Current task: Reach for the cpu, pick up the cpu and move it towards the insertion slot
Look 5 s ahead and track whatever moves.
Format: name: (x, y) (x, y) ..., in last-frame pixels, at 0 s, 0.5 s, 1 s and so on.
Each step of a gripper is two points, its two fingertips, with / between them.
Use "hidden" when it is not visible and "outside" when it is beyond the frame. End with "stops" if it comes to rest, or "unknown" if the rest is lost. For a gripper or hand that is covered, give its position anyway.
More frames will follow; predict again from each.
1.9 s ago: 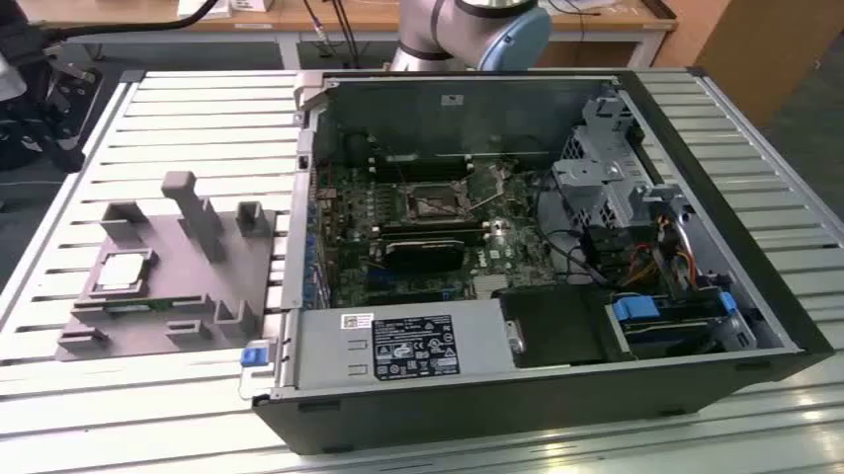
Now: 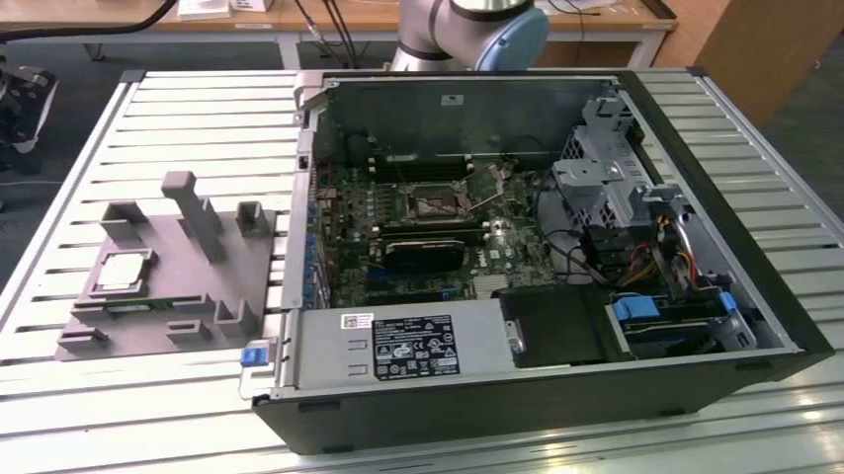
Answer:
gripper: (36, 169)/(35, 169) (33, 171)/(28, 171) (47, 173)/(17, 174) (62, 177)/(9, 179) (71, 182)/(8, 185) (78, 188)/(13, 192) (87, 193)/(12, 198) (91, 201)/(18, 205) (95, 209)/(22, 214) (99, 215)/(28, 220) (102, 221)/(32, 226)

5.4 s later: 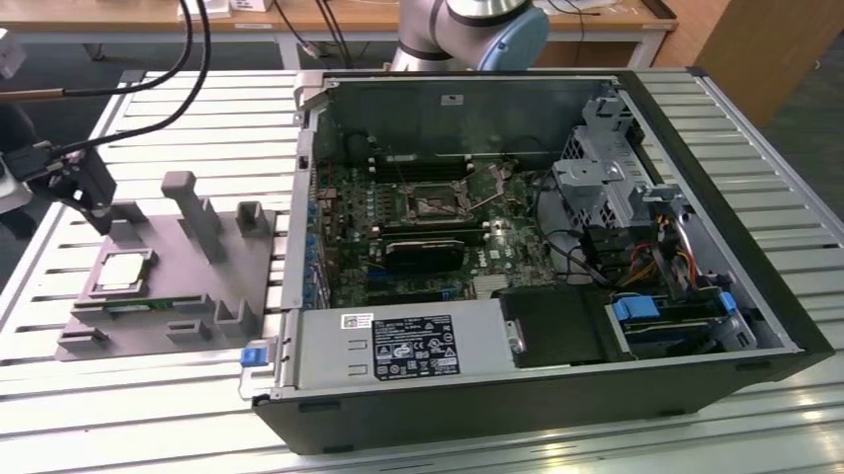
gripper: (105, 229)/(35, 233) (108, 234)/(39, 239) (118, 241)/(50, 246) (122, 246)/(56, 250) (126, 250)/(61, 255) (130, 255)/(66, 260) (134, 259)/(70, 264) (138, 261)/(75, 266) (139, 260)/(77, 265) (142, 259)/(80, 264) (144, 262)/(84, 267)

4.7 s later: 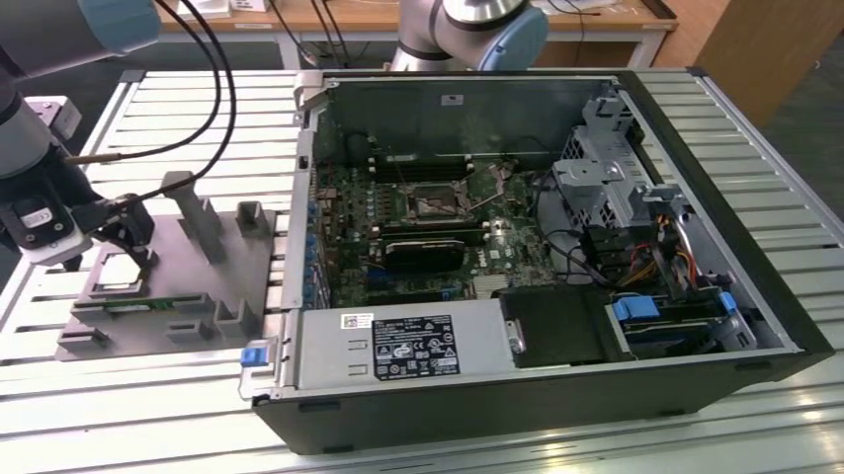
gripper: (143, 261)/(82, 265) (145, 264)/(85, 268) (147, 265)/(88, 270) (149, 267)/(90, 271) (150, 268)/(91, 272) (148, 270)/(96, 273) (148, 270)/(96, 274) (145, 271)/(101, 274) stops

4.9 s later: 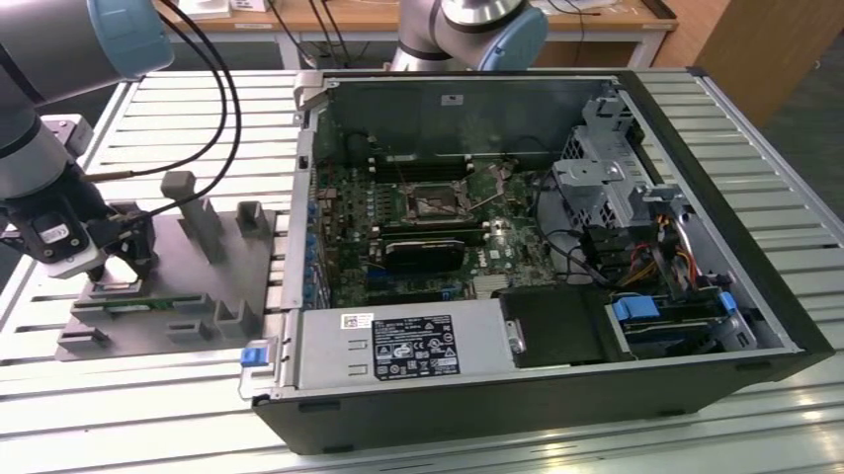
square silver CPU: (120, 270) (119, 269) (116, 266) (114, 264) (113, 263) (111, 261) (110, 259) (109, 258) stops
gripper: (145, 272)/(103, 275) (143, 272)/(104, 274) (141, 269)/(102, 272) (139, 267)/(100, 270) (138, 265)/(98, 268) (137, 264)/(98, 267) (136, 263)/(97, 265) (135, 261)/(95, 264) stops

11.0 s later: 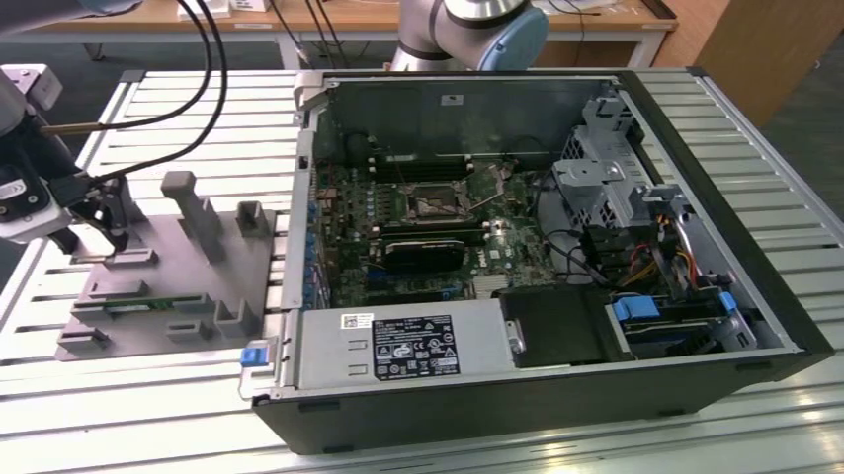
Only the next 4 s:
square silver CPU: (94, 241) (91, 239) (89, 237) (87, 235) (85, 232) (83, 230) (82, 228) stops
gripper: (121, 245)/(79, 248) (120, 243)/(77, 245) (118, 240)/(75, 243) (116, 238)/(73, 241) (114, 236)/(71, 239) (112, 234)/(69, 237) stops

